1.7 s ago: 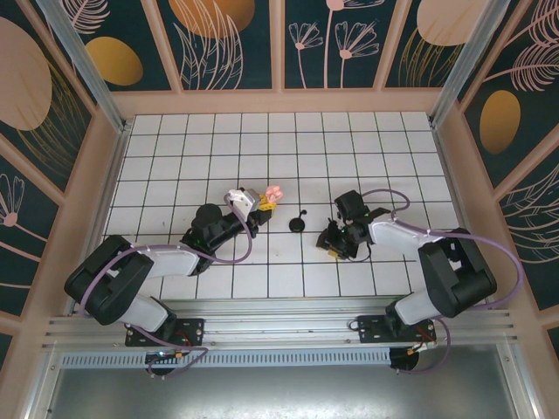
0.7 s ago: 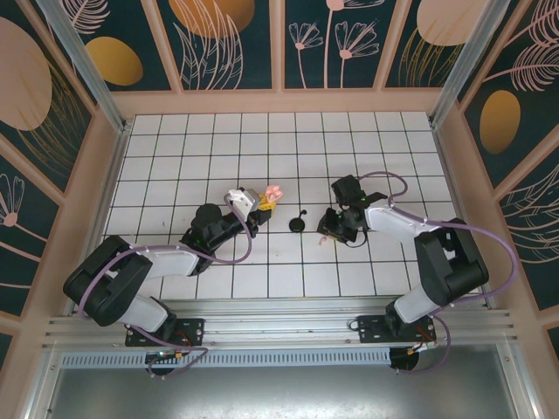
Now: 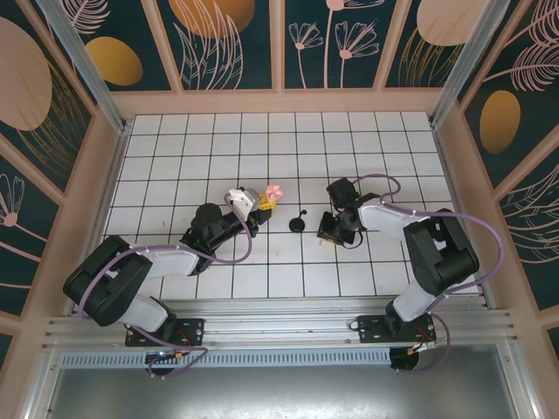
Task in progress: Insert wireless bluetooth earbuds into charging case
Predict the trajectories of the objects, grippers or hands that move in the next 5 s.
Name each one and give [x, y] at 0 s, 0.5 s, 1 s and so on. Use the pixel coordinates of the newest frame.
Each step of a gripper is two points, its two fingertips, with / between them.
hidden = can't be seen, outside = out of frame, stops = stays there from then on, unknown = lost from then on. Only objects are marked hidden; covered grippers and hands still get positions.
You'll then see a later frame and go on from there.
pink charging case: [273, 194] [282, 197] [291, 200] [299, 202] [302, 200] [302, 199] [301, 197] [301, 194] stops
pink earbud: [322, 240] hidden hidden hidden [310, 197] [307, 197] stops
robot's left gripper: [271, 198]/[274, 201] [271, 198]/[274, 201] [279, 202]/[282, 205] [299, 207]/[301, 210] [301, 206]/[302, 209] [301, 203]/[303, 207] [301, 201]/[303, 205] [301, 199]/[303, 202] stops
robot's right gripper: [320, 235]/[325, 237] [321, 233]/[325, 234] [322, 217]/[326, 218] [319, 196]/[323, 196] [311, 190]/[314, 189] [308, 192]/[311, 191] [309, 191]/[312, 190] [308, 190]/[311, 188] [305, 192]/[311, 189] [303, 191]/[315, 183] [315, 184]/[325, 180]

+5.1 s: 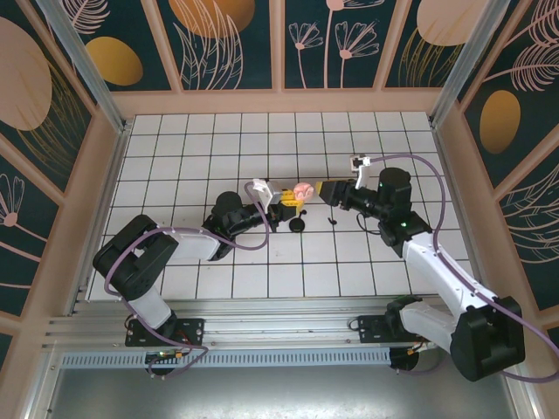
robot's right gripper: [316, 183]/[325, 181] [313, 184]/[317, 183] [312, 186]/[314, 185] [311, 189]/[312, 188] [310, 192]/[314, 190] [311, 185]/[313, 184] [311, 186]/[313, 185] [310, 186]/[312, 185] [309, 186]/[314, 184] stops

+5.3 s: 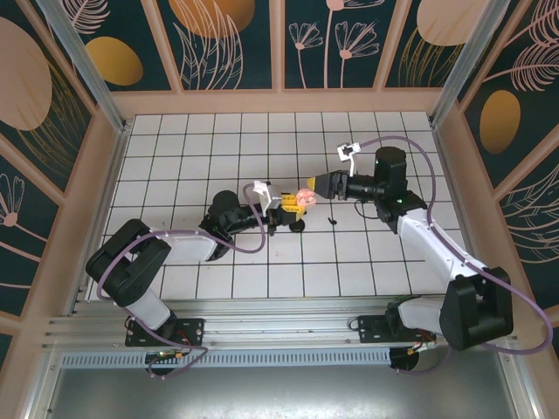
pink charging case: [306, 198] [307, 200] [306, 201] [305, 203] [307, 204] [307, 193] [281, 191] [263, 191] [255, 192] [248, 193] [245, 194]
robot's left gripper: [303, 202]/[305, 206] [304, 203]/[305, 207] [304, 205]/[305, 209] [305, 204]/[306, 208] [305, 204]/[306, 208] [303, 194]/[305, 197] [282, 187]/[285, 188] [251, 191]/[255, 191] [238, 196]/[242, 195] [241, 196]/[245, 195] [239, 196]/[249, 194]
robot's right gripper: [307, 181]/[314, 177] [302, 188]/[307, 183] [309, 187]/[314, 181] [302, 193]/[306, 189] [307, 196]/[308, 190] [324, 182]/[332, 181] [326, 186]/[336, 188] [319, 188]/[329, 189] [310, 194]/[319, 194] stops

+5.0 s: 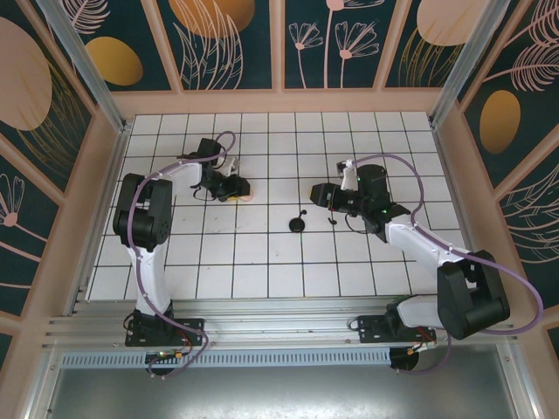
black charging case: [297, 225] [297, 225] [297, 225] [297, 225] [297, 225] hidden [303, 186] [297, 199] [292, 197] [286, 193] [280, 191]
robot's left gripper: [239, 196]/[249, 194] [222, 182]/[235, 180] [204, 204]/[218, 200] [205, 205]/[219, 202] [208, 206]/[222, 203] [214, 197]/[227, 194] [232, 184]/[242, 185] [248, 181]/[256, 186] [258, 183]/[265, 190] [269, 181]/[274, 187] [274, 184]/[279, 187]
robot's right gripper: [308, 191]/[317, 191] [306, 190]/[317, 191] [292, 212]/[309, 211] [286, 223]/[304, 220] [289, 227]/[303, 224] [285, 209]/[297, 209] [293, 193]/[301, 191] [292, 205]/[295, 189] [287, 208]/[289, 192] [280, 199]/[282, 182] [275, 195]/[278, 179]

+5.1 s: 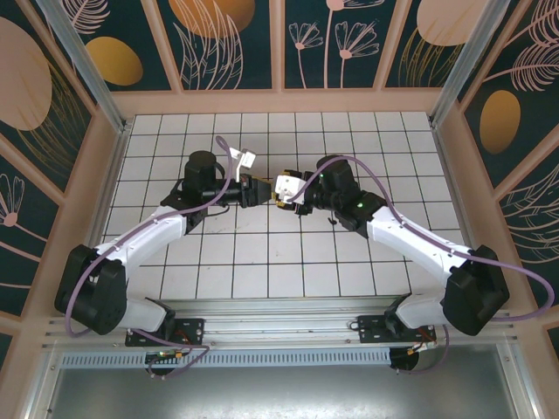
black charging case: [279, 191] [279, 191] [280, 200] [280, 203] [280, 205] [279, 207] [279, 208] [291, 207] [293, 204] [287, 201] [286, 201]
robot's left gripper: [274, 185]/[279, 188] [277, 186]/[280, 188] [278, 198]/[279, 201] [277, 203]/[278, 207] [277, 198]/[277, 202] [275, 206]/[276, 210] [276, 207]/[276, 212] [279, 196]/[280, 211] [283, 194]/[284, 210] [287, 197]/[286, 212] [286, 200]/[286, 206]
robot's right gripper: [275, 194]/[277, 178] [274, 194]/[277, 178] [300, 198]/[305, 176] [298, 209]/[299, 190] [289, 208]/[289, 188] [282, 209]/[280, 192] [281, 208]/[280, 203] [302, 206]/[302, 203] [302, 201]/[303, 198] [294, 201]/[294, 198] [293, 202]/[294, 194]

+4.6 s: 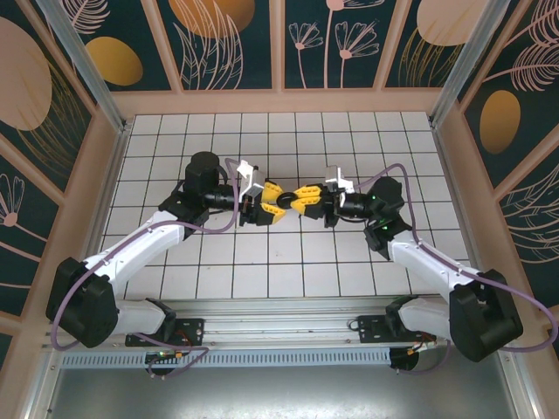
black charging case: [286, 201] [286, 201] [277, 206] [278, 209] [280, 208] [293, 204] [302, 206] [294, 203] [292, 203] [283, 204] [282, 205]
robot's left gripper: [287, 198]/[286, 211] [284, 201]/[285, 206] [273, 206]/[274, 210] [274, 209]/[275, 214] [275, 209]/[277, 214] [279, 203]/[283, 219] [289, 199]/[291, 216] [291, 200]/[292, 212] [289, 203]/[289, 206] [279, 204]/[279, 207] [278, 204]/[279, 207]
robot's right gripper: [294, 201]/[294, 197] [293, 203]/[295, 190] [290, 198]/[291, 179] [283, 210]/[280, 194] [281, 209]/[280, 202] [299, 202]/[298, 198] [307, 205]/[307, 200] [299, 204]/[299, 199] [298, 208]/[300, 193] [290, 203]/[291, 186] [283, 206]/[283, 197]

